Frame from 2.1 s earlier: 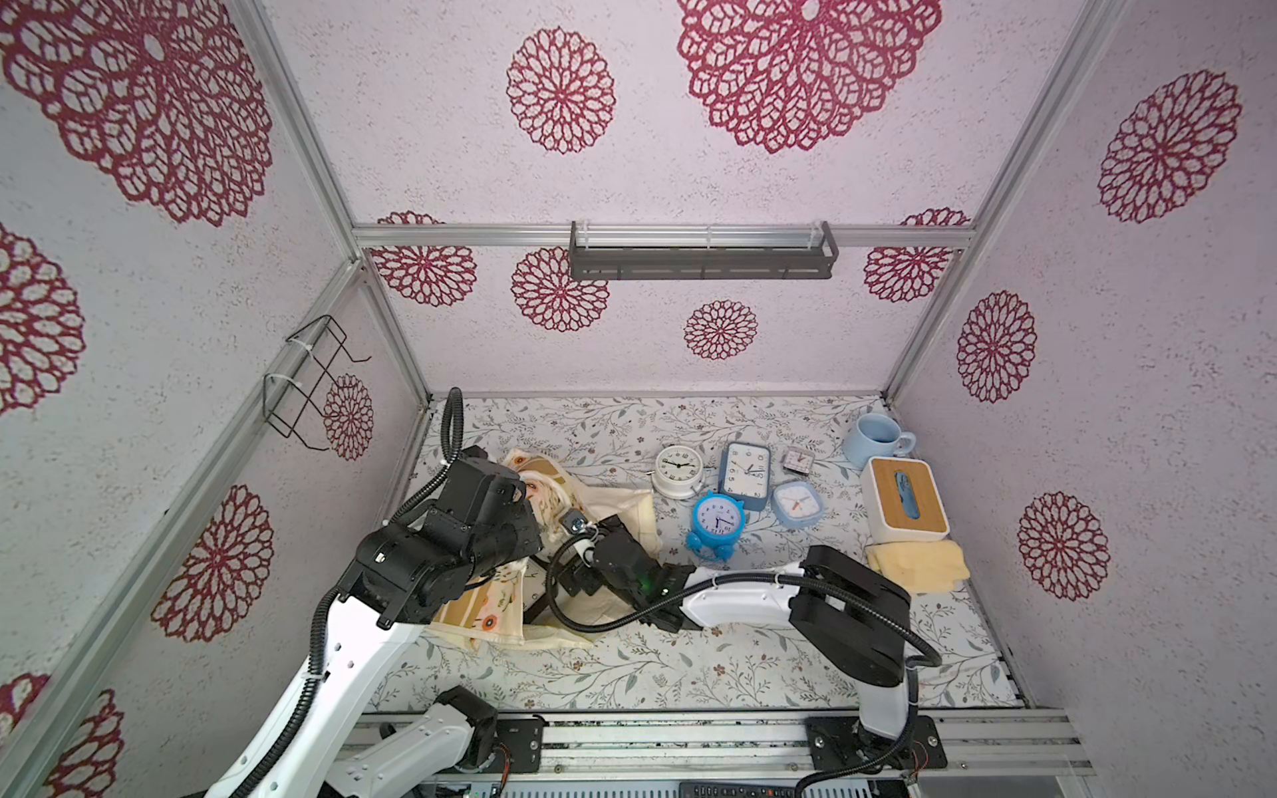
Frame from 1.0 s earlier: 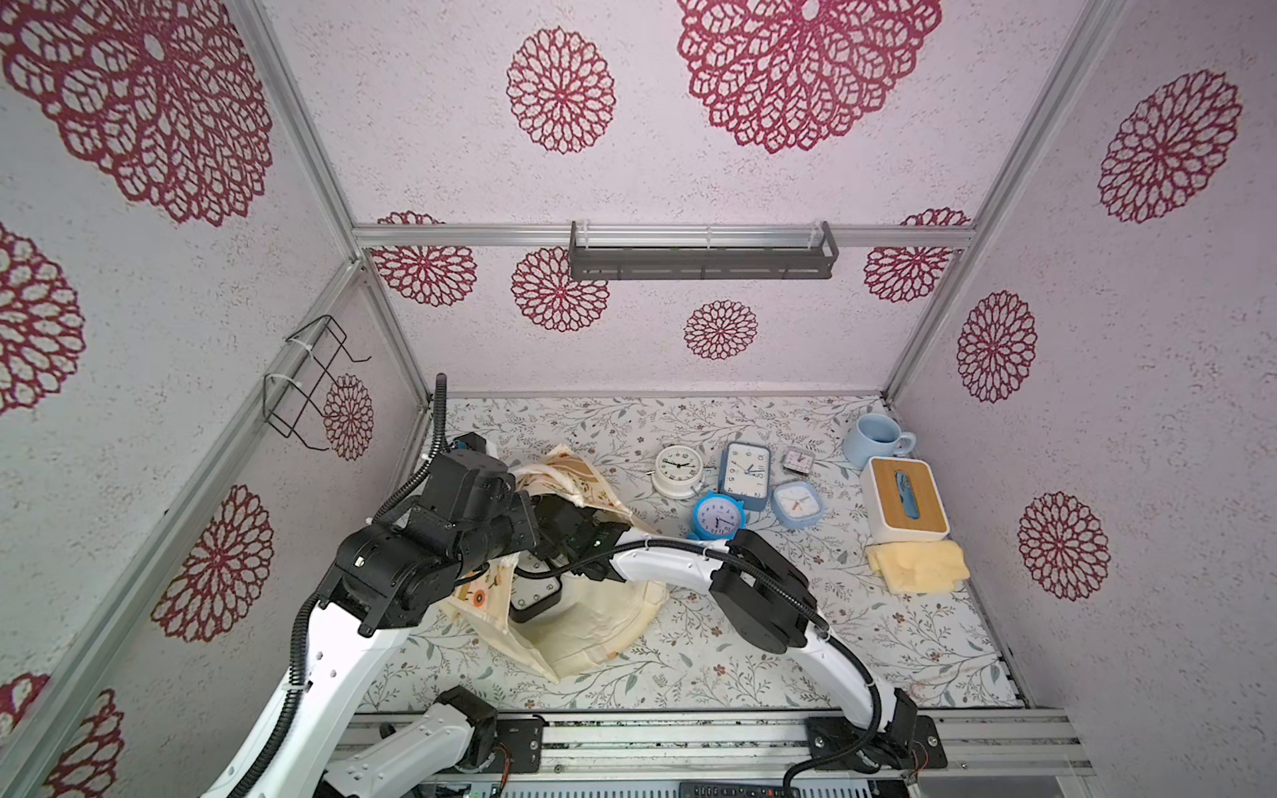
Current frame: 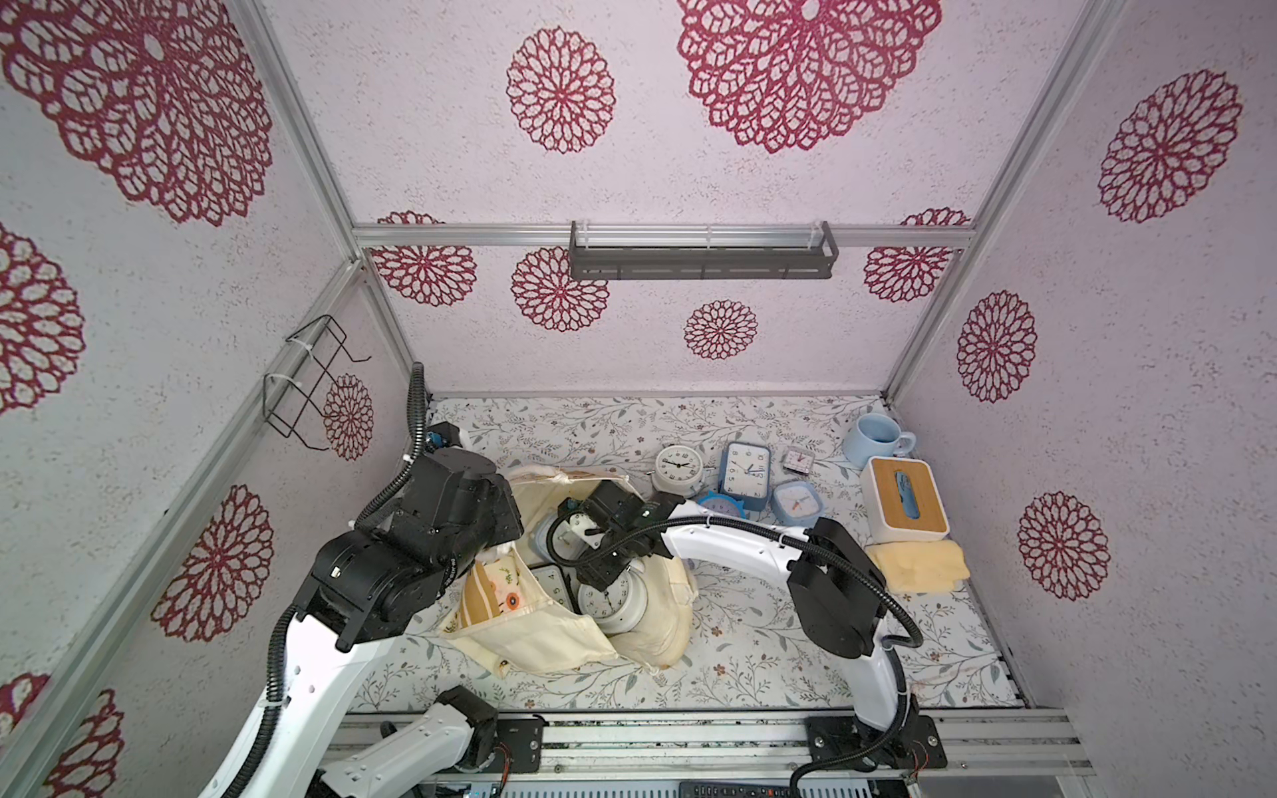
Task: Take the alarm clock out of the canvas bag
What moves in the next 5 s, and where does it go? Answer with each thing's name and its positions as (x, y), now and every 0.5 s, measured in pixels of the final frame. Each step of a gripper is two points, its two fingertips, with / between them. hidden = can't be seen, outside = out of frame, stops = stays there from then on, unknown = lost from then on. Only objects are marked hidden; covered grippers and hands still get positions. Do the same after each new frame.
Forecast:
white round twin-bell alarm clock: (615, 597) (623, 618) (621, 616) (616, 607) (613, 600) (617, 604) (623, 594) (623, 575) (616, 565) (609, 559) (607, 547)
black rectangular clock: (561, 587) hidden hidden hidden (568, 614) hidden hidden hidden hidden hidden hidden
robot's left gripper: (498, 497)/(498, 497) (493, 496)/(493, 496) (500, 499)/(500, 499) (529, 523)/(529, 523) (554, 559)/(554, 559) (569, 558)/(569, 558) (573, 562)/(573, 562) (571, 560)/(571, 560) (571, 558)/(571, 558) (570, 558)/(570, 558) (569, 542)/(569, 542)
robot's right gripper: (581, 579)/(602, 555) (586, 602)/(603, 578) (609, 611)/(630, 582) (605, 589)/(646, 582) (609, 601)/(658, 612) (616, 591)/(659, 609) (594, 582)/(628, 600) (592, 579)/(622, 588) (577, 548)/(609, 561) (583, 558)/(607, 576) (597, 556)/(617, 568)

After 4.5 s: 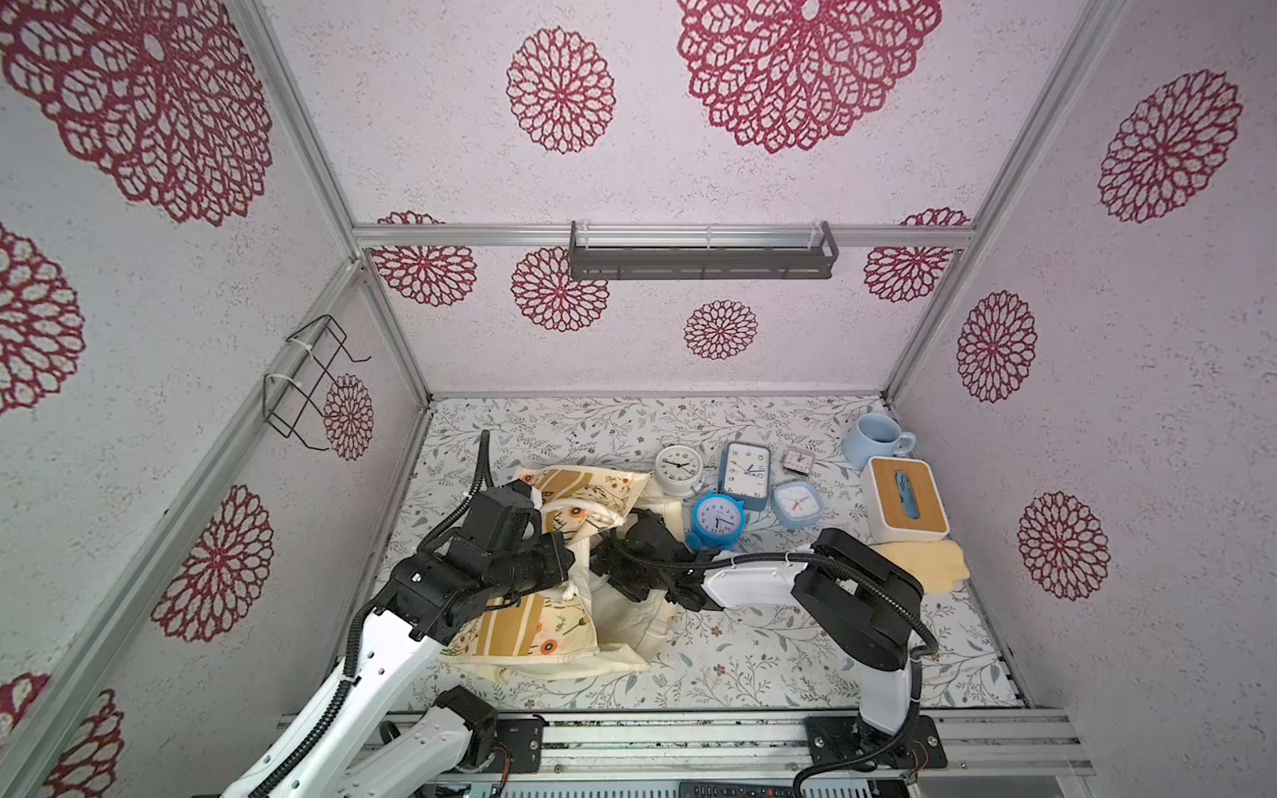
cream floral canvas bag: (561, 573) (559, 570) (562, 569) (591, 587) (612, 604) (615, 607) (614, 604) (611, 603) (605, 597) (604, 593) (600, 585)
white round twin-bell alarm clock: (609, 559) (607, 547) (645, 535) (745, 538) (784, 554) (777, 557) stops
black rectangular clock: hidden hidden (565, 597) (580, 603) (589, 612) (589, 614) (591, 611) (587, 610) (587, 606) stops
small mint green clock: hidden hidden (565, 515) (615, 528) (654, 543) (658, 546) (657, 543) (657, 542) (648, 532) (642, 523) (630, 515)
robot's left gripper: (570, 558)/(570, 558) (569, 542)/(569, 542) (562, 519)/(562, 519) (568, 511)/(568, 511) (578, 525)/(578, 525) (587, 524)/(587, 524) (588, 522)/(588, 522) stops
robot's right gripper: (583, 558)/(607, 576) (597, 556)/(617, 568) (651, 542)/(675, 542) (780, 527)/(806, 537) (794, 572)/(814, 593) (787, 553)/(800, 582) (789, 530)/(808, 568) (684, 560)/(711, 540) (614, 620)/(652, 601) (588, 602)/(633, 609) (577, 579)/(609, 596)

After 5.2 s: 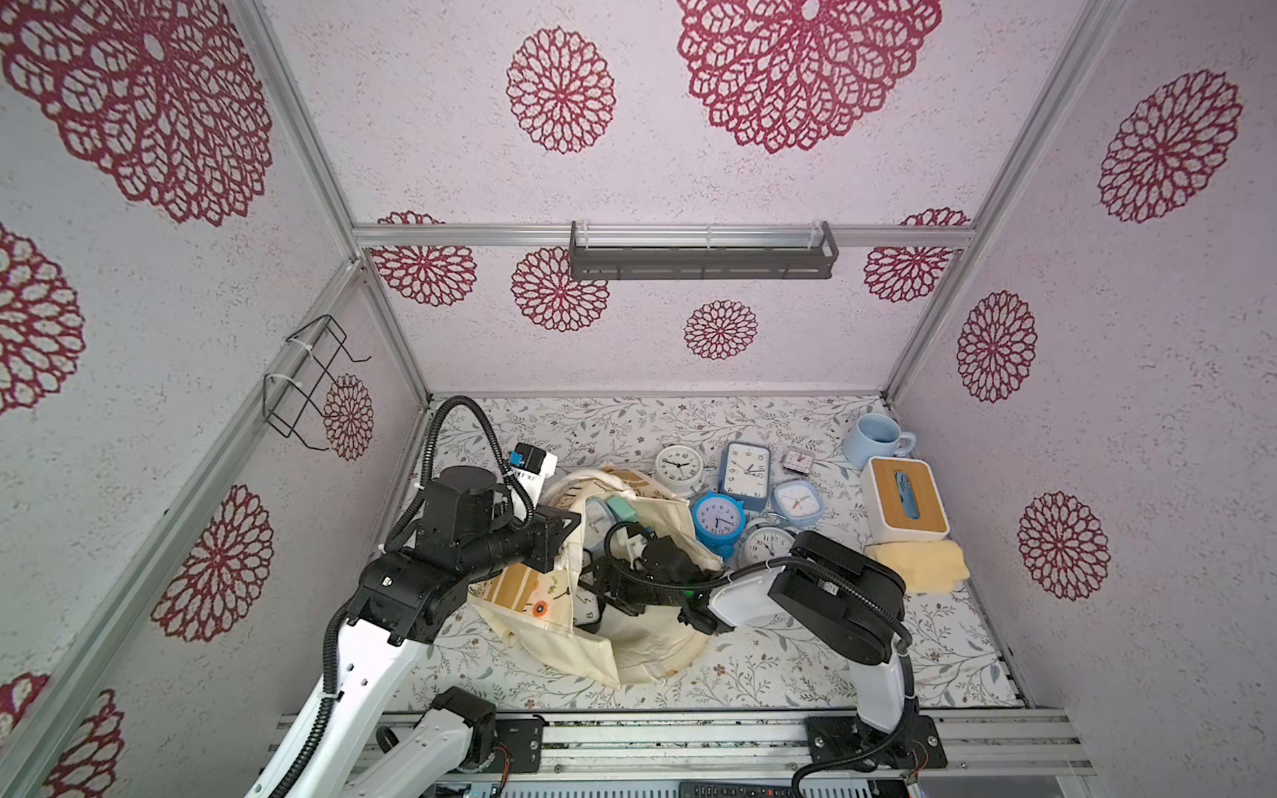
black rectangular clock: (583, 597) (574, 595) (573, 597) (573, 600) (575, 602) (575, 602) (573, 600) (559, 602) (581, 597) (648, 517) (793, 547)
small mint green clock: (623, 511) hidden hidden hidden hidden (625, 521) (617, 521) (613, 511) (617, 517) (613, 513) (596, 508)
light blue square clock: (601, 523) hidden hidden hidden hidden (605, 529) (595, 525) (585, 517) (595, 521) (581, 525) (567, 523)
robot's left gripper: (576, 518)/(576, 518) (574, 517)/(574, 517) (581, 534)/(581, 534) (587, 541)/(587, 541) (584, 539)/(584, 539) (582, 537)/(582, 537) (575, 535)/(575, 535) (565, 526)/(565, 526) (576, 534)/(576, 534) (546, 508)/(546, 508) (540, 506)/(540, 506)
robot's right gripper: (572, 580)/(595, 595) (549, 570)/(565, 575) (526, 568)/(560, 573) (523, 570)/(552, 575) (550, 568)/(562, 571) (574, 569)/(592, 570) (529, 604)/(575, 581) (544, 627)/(577, 597) (576, 620)/(594, 604) (659, 548)/(678, 536) (798, 538)/(820, 547)

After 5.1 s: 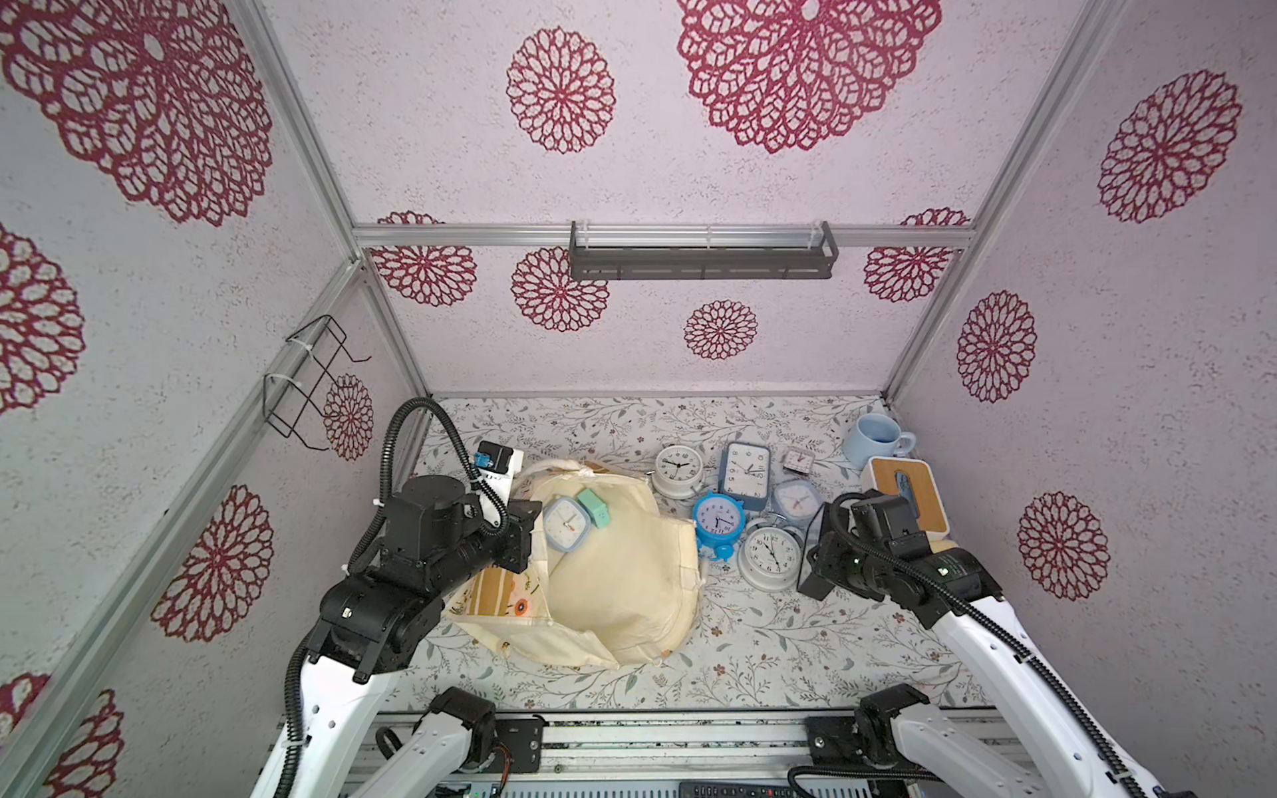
cream floral canvas bag: (577, 571) (581, 573) (581, 573) (581, 573) (581, 573) (585, 577) (589, 585) (573, 582) (551, 578) (583, 602) (606, 615)
black rectangular clock: (822, 553) (818, 565) (834, 572) (840, 569) (835, 569) (841, 593) stops
small mint green clock: (593, 507) (601, 511) (601, 511) (601, 511) (601, 511) (603, 513) (610, 520) (613, 527) hidden hidden hidden
light blue square clock: (565, 523) (571, 527) (572, 527) (573, 527) (573, 527) (577, 528) (580, 531) (579, 533) hidden (588, 537) (615, 546)
robot's left gripper: (539, 506)/(539, 506) (545, 506)/(545, 506) (549, 503)/(549, 503) (550, 503)/(550, 503) (551, 502)/(551, 502) (554, 501)/(554, 501) (559, 528)/(559, 528) (545, 531)/(545, 531) (535, 530)/(535, 530) (569, 519)/(569, 519) (573, 533)/(573, 533)
robot's right gripper: (809, 556)/(831, 566) (805, 568)/(825, 579) (821, 585)/(861, 614) (835, 589)/(855, 604) (807, 589)/(823, 604) (812, 607)/(851, 650) (727, 546)/(764, 546) (596, 598)/(627, 559) (583, 580)/(624, 543) (577, 612)/(612, 570) (567, 586)/(610, 552)

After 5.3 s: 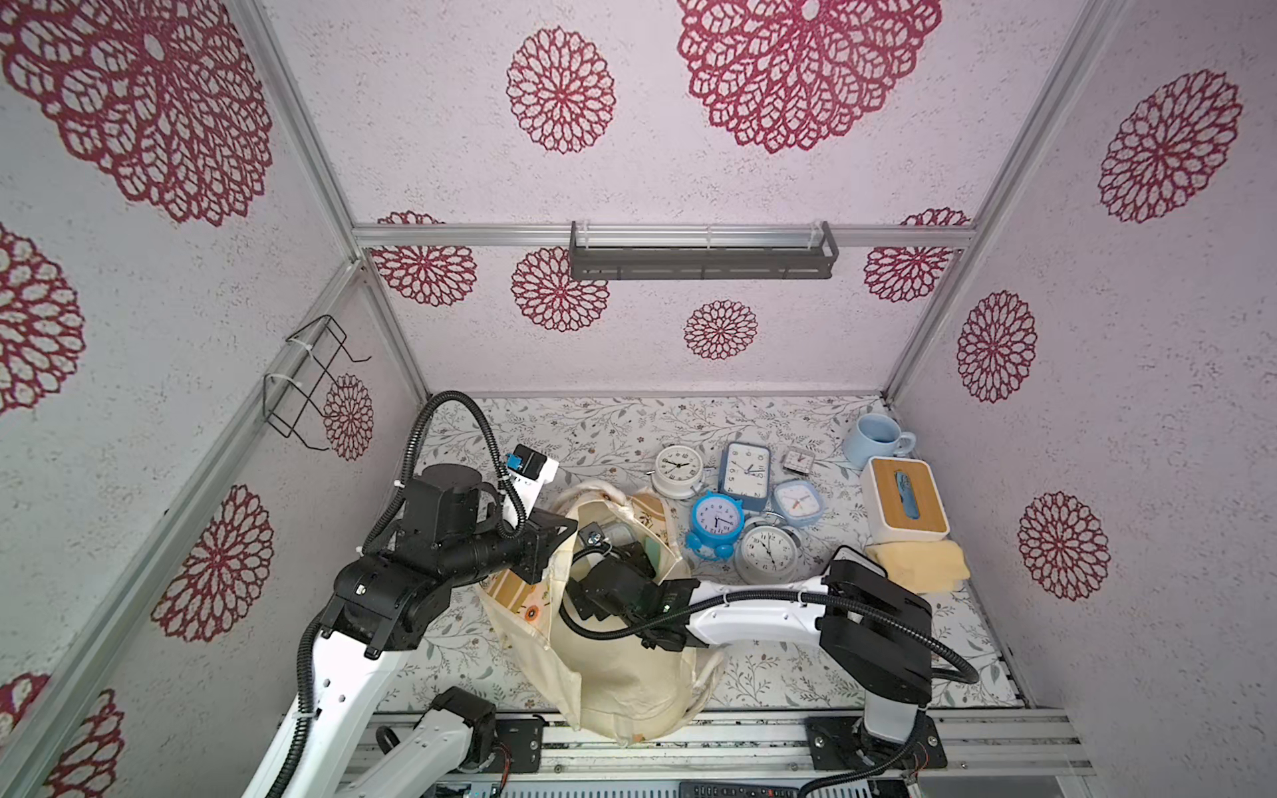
cream floral canvas bag: (607, 612) (595, 597) (581, 585) (588, 592) (597, 603) (599, 604) (597, 602) (591, 591) (594, 594) (607, 606) (609, 613)
small mint green clock: hidden hidden (597, 529) hidden hidden hidden hidden (653, 587) (736, 581) (800, 571) (815, 556)
light blue square clock: (615, 541) hidden (585, 539) (595, 541) (598, 547) (594, 547) (589, 550) (573, 549) (578, 551) (591, 559) (599, 562)
robot's left gripper: (575, 525)/(575, 525) (572, 534)/(572, 534) (566, 541)/(566, 541) (572, 540)/(572, 540) (574, 540)/(574, 540) (571, 542)/(571, 542) (566, 533)/(566, 533) (545, 520)/(545, 520) (544, 520)/(544, 520) (558, 532)/(558, 532) (564, 531)/(564, 531)
robot's right gripper: (573, 580)/(618, 550) (576, 559)/(619, 532) (584, 576)/(619, 550) (592, 546)/(628, 528) (604, 534)/(644, 530) (621, 537)/(638, 537) (610, 544)/(626, 541) (643, 551)/(653, 541) (764, 497)/(775, 500) (798, 535)/(805, 545) (827, 509)/(839, 518)

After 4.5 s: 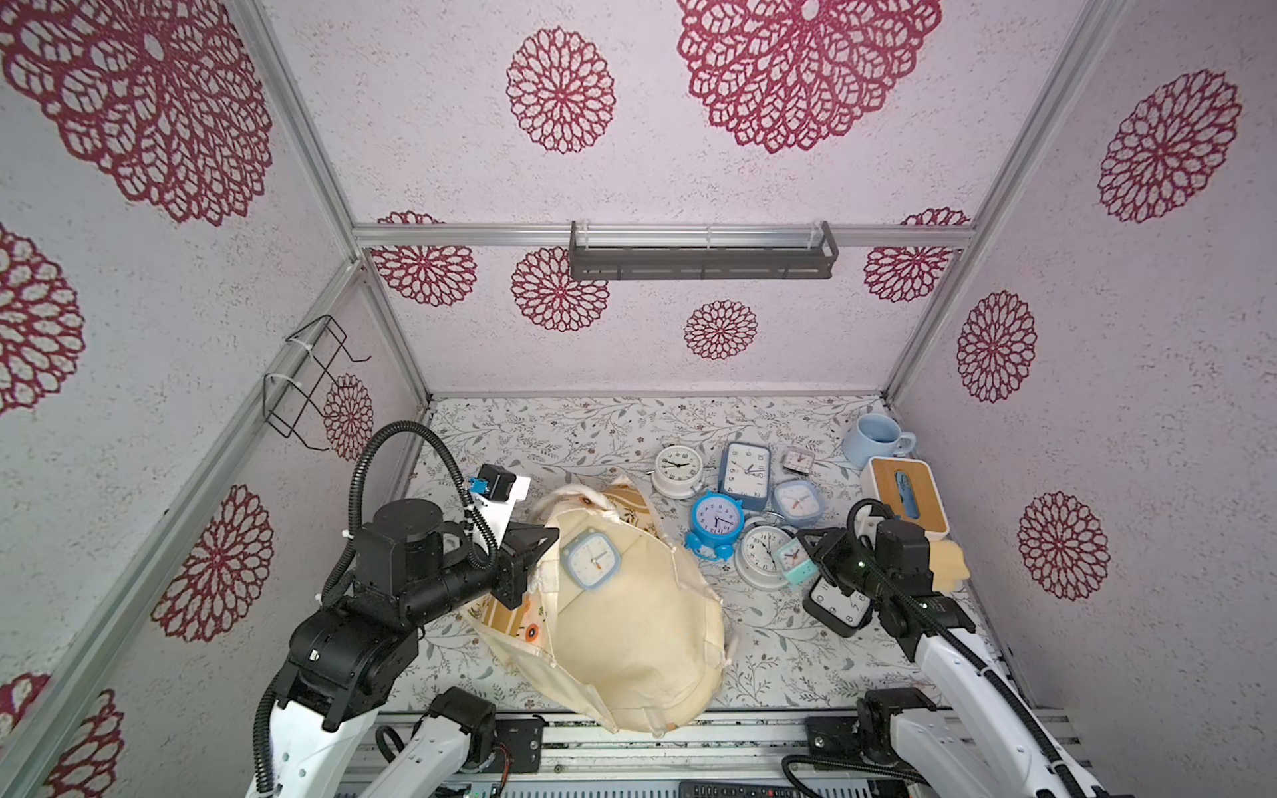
small mint green clock: (800, 571) (815, 556) (821, 547) (820, 547) (818, 547) (817, 548) (815, 547) (816, 545) stops
robot's left gripper: (558, 532)/(558, 532) (564, 531)/(564, 531) (566, 527)/(566, 527) (569, 523)/(569, 523) (570, 521)/(570, 521) (569, 521)/(569, 521) (567, 521)/(567, 521) (570, 518)/(570, 518) stops
robot's right gripper: (798, 535)/(805, 545) (827, 509)/(839, 518) (814, 515)/(825, 522) (802, 509)/(828, 524) (812, 503)/(844, 518) (805, 541)/(832, 548) (807, 550)/(822, 553) (805, 542)/(826, 548) (809, 531)/(841, 543) (823, 527)/(837, 532) (800, 525)/(822, 535)

